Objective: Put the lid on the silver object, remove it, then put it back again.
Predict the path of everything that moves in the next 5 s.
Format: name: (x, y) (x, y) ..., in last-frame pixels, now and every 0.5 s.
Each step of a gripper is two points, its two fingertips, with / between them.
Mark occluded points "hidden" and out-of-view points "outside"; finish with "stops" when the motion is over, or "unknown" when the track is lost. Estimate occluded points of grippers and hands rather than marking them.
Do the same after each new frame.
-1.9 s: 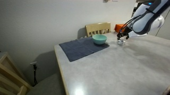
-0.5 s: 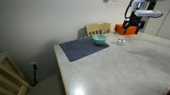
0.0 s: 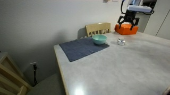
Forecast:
gripper: (130, 30)/(120, 29) (128, 29)/(118, 27) (127, 32)/(118, 31) (126, 35)/(117, 34) (125, 36)/(116, 35) (125, 38)/(117, 36) (126, 38)/(117, 37) (127, 39)/(118, 37) (128, 39)/(119, 38) (126, 40)/(120, 39) (126, 39)/(119, 38)

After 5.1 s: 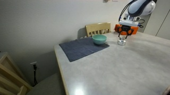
small silver lid: (122, 38) (124, 36) (124, 43) (123, 48) stops
gripper: (126, 38)/(119, 37) (127, 37)/(120, 35) (127, 44)/(120, 42) (127, 50)/(120, 49) (127, 50)/(119, 49) (128, 50)/(118, 49) (127, 49)/(117, 48) (126, 48)/(117, 46) (127, 47)/(117, 45) (127, 47)/(117, 45) (129, 49)/(118, 47)

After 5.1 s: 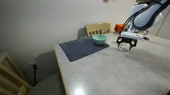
small silver lid: (122, 49) (122, 49) (122, 50) (121, 50) (121, 49) (120, 49) (120, 49) (120, 49) (118, 42) (118, 34) (120, 29)
gripper: (129, 49)/(119, 47) (129, 50)/(119, 48) (129, 51)/(118, 48) (128, 50)/(118, 48) (127, 50)/(116, 48) (126, 50)/(116, 48) (126, 51)/(116, 49) (124, 50)/(116, 48) (121, 43)/(115, 41) (122, 35)/(115, 33) (123, 30)/(117, 28)

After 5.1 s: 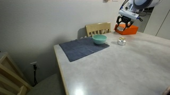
small silver lid: (120, 29) (120, 33) (121, 37) (122, 37) (123, 37) (123, 37) (122, 37) stops
gripper: (124, 30)/(118, 27) (123, 34)/(118, 32) (124, 38)/(119, 36) (126, 39)/(120, 36) (126, 38)/(120, 36) (126, 38)/(120, 36) (125, 38)/(119, 36) stops

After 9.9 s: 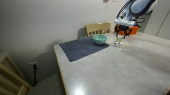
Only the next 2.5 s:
small silver lid: (120, 37) (119, 39) (118, 40) stops
gripper: (124, 38)/(117, 36) (123, 40)/(116, 38) (122, 41)/(115, 39) (123, 41)/(115, 39) (122, 37)/(113, 35) (124, 33)/(114, 30)

